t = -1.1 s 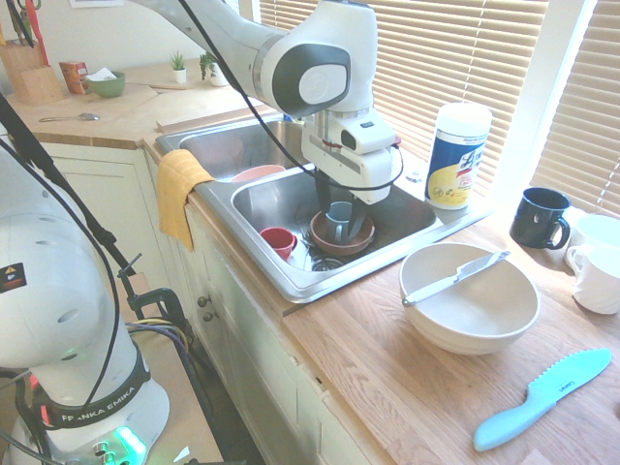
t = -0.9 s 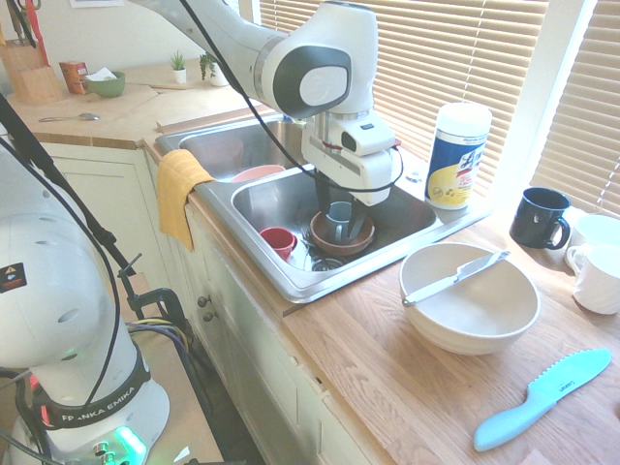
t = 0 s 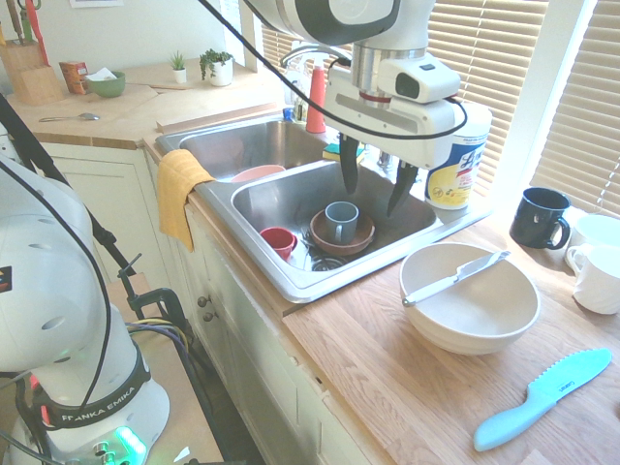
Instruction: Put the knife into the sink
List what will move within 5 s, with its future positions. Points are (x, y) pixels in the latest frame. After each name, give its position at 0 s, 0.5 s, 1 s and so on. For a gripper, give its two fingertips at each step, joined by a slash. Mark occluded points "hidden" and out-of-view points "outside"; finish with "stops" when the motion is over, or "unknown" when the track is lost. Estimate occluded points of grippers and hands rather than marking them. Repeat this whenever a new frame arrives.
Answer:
silver butter knife: (456, 277) (456, 277) (456, 277) (456, 277) (456, 277) (459, 272) (461, 265) (424, 235) (373, 196) (352, 194) (351, 217)
robot gripper: (351, 194)/(388, 216) (385, 233)/(426, 266) (408, 270)/(448, 307) (415, 285)/(452, 320) (420, 288)/(446, 313) (426, 285)/(443, 302) (432, 280)/(442, 291) (399, 248)/(407, 255) (352, 205)/(359, 211) (332, 201)/(339, 207) (331, 224)/(337, 230)

